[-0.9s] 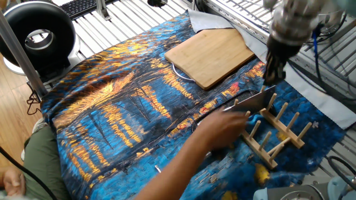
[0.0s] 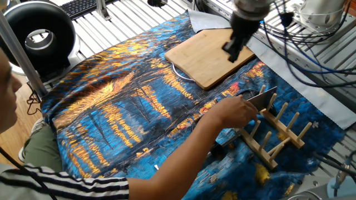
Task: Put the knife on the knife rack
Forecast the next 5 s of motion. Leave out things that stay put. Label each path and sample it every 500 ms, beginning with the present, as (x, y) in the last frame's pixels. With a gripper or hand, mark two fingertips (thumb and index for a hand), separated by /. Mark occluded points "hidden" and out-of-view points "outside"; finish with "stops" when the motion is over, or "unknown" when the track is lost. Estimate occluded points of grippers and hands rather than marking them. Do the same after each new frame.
human hand on the right: (242, 97)/(258, 111) (233, 97)/(258, 107) (171, 144)/(190, 141) (141, 151)/(154, 150) (131, 147)/(140, 150) (131, 152)/(140, 149) (131, 151)/(139, 150) (130, 149)/(138, 150) (129, 152)/(136, 147) (128, 149)/(136, 150) (128, 149)/(136, 150)
human hand on the left: outside outside (19, 183)/(24, 177) outside outside (14, 189)/(19, 189) (14, 189)/(19, 187) stops
gripper: (229, 63)/(234, 58) (218, 61)/(220, 59) (215, 62)/(221, 58) (212, 66)/(218, 61) (199, 73)/(204, 69) (192, 74)/(197, 71) (191, 73)/(196, 69) (188, 70)/(193, 66) (191, 71)/(196, 67) (194, 67)/(199, 63) (188, 63)/(193, 59)

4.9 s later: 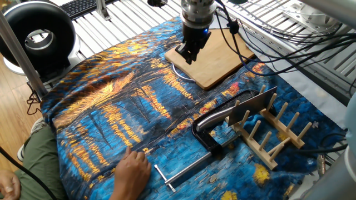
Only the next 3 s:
human hand on the right: (127, 147)/(135, 152) (128, 155)/(136, 146) (127, 153)/(134, 147) (127, 148)/(133, 149) stops
gripper: (189, 64)/(194, 60) (191, 57)/(196, 53) (197, 51)/(197, 51) (197, 62)/(197, 62) (192, 70)/(192, 70) stops

